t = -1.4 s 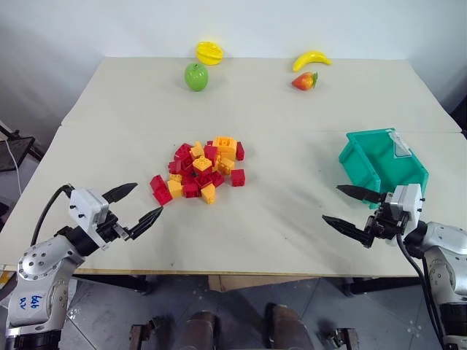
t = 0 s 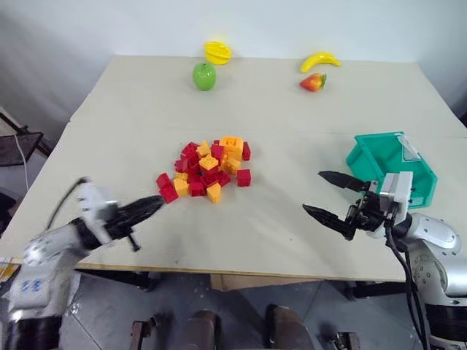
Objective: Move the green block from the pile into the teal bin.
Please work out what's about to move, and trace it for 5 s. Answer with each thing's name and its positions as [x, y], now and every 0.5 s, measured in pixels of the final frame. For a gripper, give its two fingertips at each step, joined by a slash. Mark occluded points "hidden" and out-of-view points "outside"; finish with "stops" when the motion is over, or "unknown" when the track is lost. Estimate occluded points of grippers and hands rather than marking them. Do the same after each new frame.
green block: hidden [202, 167] [204, 166] [204, 167] [204, 168] [202, 169] [200, 167] [199, 164] [223, 172] [263, 189] [303, 206]
yellow block: [213, 192] [210, 193] [212, 193] [216, 196] [225, 202] stops
rounded red block: [189, 151] hidden [180, 141] [178, 141] [178, 141] [177, 142] hidden hidden hidden hidden [177, 141]
small red block: [181, 166] hidden [136, 152] [135, 154] [135, 154] [133, 154] [131, 155] hidden hidden hidden [134, 155]
red block: [217, 152] [211, 147] [208, 140] stops
left gripper: [162, 197]/[164, 201] [215, 160]/[215, 163] [200, 157]/[201, 159] [174, 171]/[182, 179] [125, 174]/[146, 191] [174, 150]/[193, 173] [196, 153]/[209, 172] [196, 156]/[208, 172] [218, 160]/[226, 179] [255, 167]/[258, 192] [293, 174]/[290, 206]
right gripper: [318, 173]/[302, 205] [332, 168]/[312, 198] [332, 168]/[311, 197] [331, 171]/[310, 200] [329, 174]/[309, 203] [327, 177]/[306, 205] [328, 178]/[306, 205] [328, 177]/[306, 205] [348, 189]/[323, 215] [378, 205]/[349, 227] [409, 220]/[374, 240]

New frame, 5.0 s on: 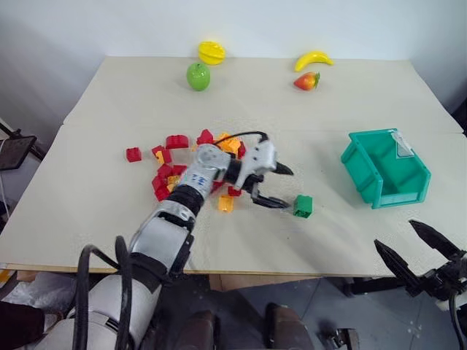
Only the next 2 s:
green block: [303, 206] [303, 206] [304, 206] [298, 199] [389, 160]
left gripper: [293, 174]/[290, 206] [231, 174]/[233, 208] [189, 191]/[195, 226] [196, 192]/[202, 228] [206, 166]/[219, 198]
right gripper: [409, 220]/[374, 240] [362, 199]/[339, 224] [311, 186]/[301, 213] [301, 190]/[292, 208] [396, 155]/[372, 166]

